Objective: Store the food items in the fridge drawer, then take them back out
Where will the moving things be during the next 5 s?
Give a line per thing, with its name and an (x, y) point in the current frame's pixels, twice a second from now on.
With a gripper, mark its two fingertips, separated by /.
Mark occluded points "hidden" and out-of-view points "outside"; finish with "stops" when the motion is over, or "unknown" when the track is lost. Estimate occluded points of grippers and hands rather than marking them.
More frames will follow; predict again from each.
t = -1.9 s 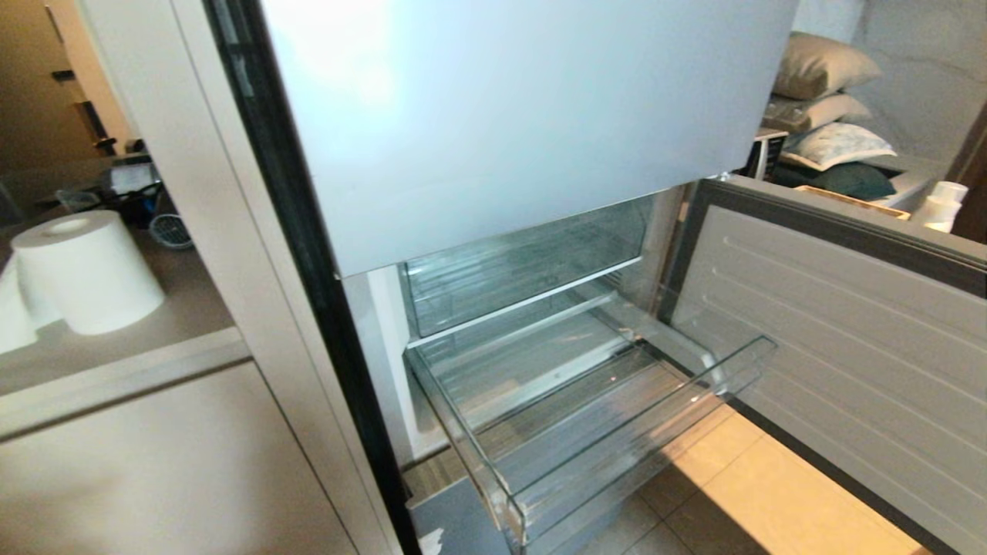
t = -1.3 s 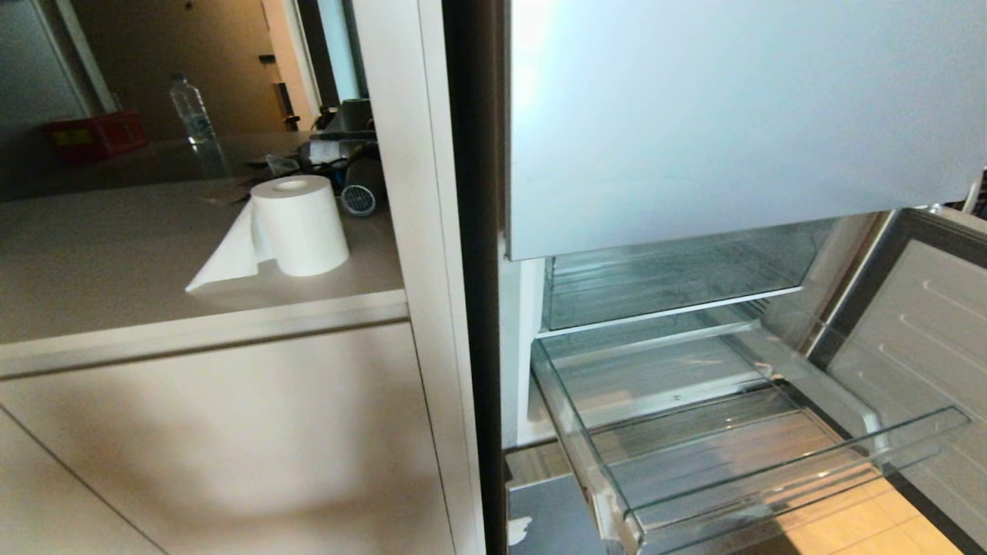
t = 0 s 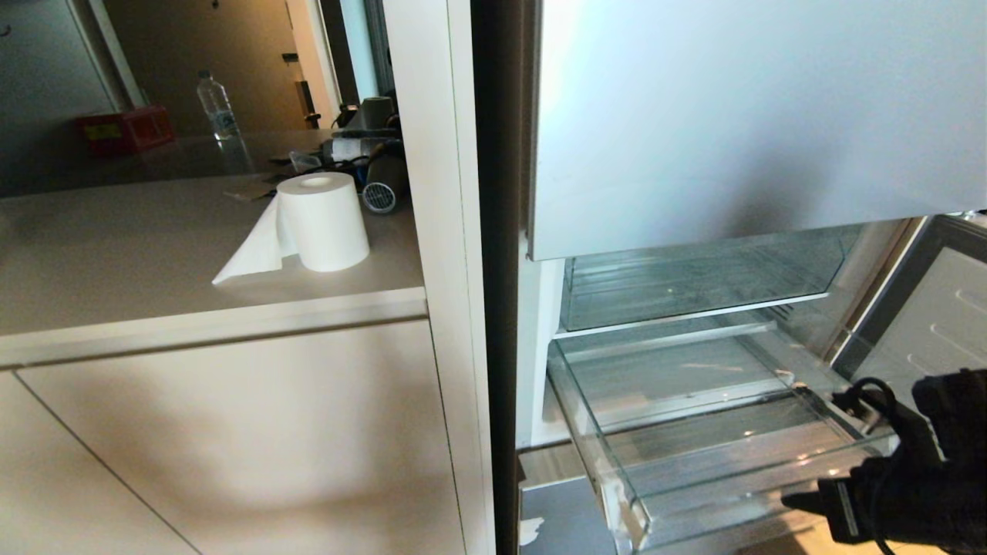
clear plastic fridge drawer: (717, 432) (688, 382) (680, 358) (680, 355) (680, 355) (681, 350) (669, 327) (652, 295) (650, 288) stops
silver fridge door: (921, 361) (921, 361) (921, 361) (921, 361) (921, 361) (920, 359) (908, 342) (893, 319) stops
robot's right gripper: (777, 487)/(778, 486) (691, 401)/(692, 401) (751, 431)/(752, 432) (958, 508)/(960, 508) outside outside outside outside outside outside outside

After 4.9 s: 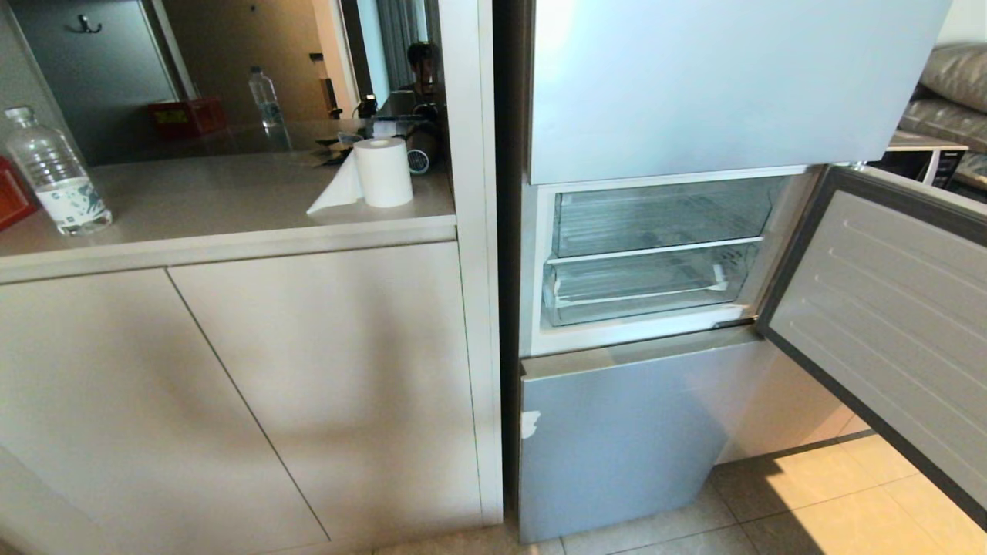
silver fridge door: (888, 313) (888, 313) (888, 313) (888, 313) (890, 333) (888, 359) (878, 372) (808, 356) (720, 324) (691, 282) (688, 273)
robot's right gripper: outside outside outside outside outside outside outside (934, 339)/(935, 340) (736, 308)/(737, 310) (632, 271)/(633, 272) (656, 281)/(657, 282)

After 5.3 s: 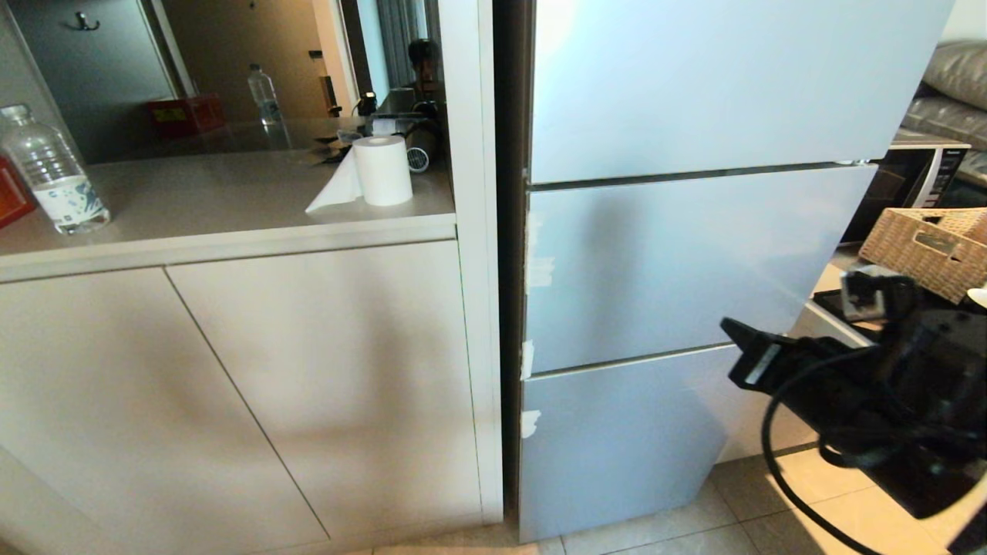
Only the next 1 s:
robot's right gripper: (721, 317)/(723, 318) (947, 435)/(949, 435) outside

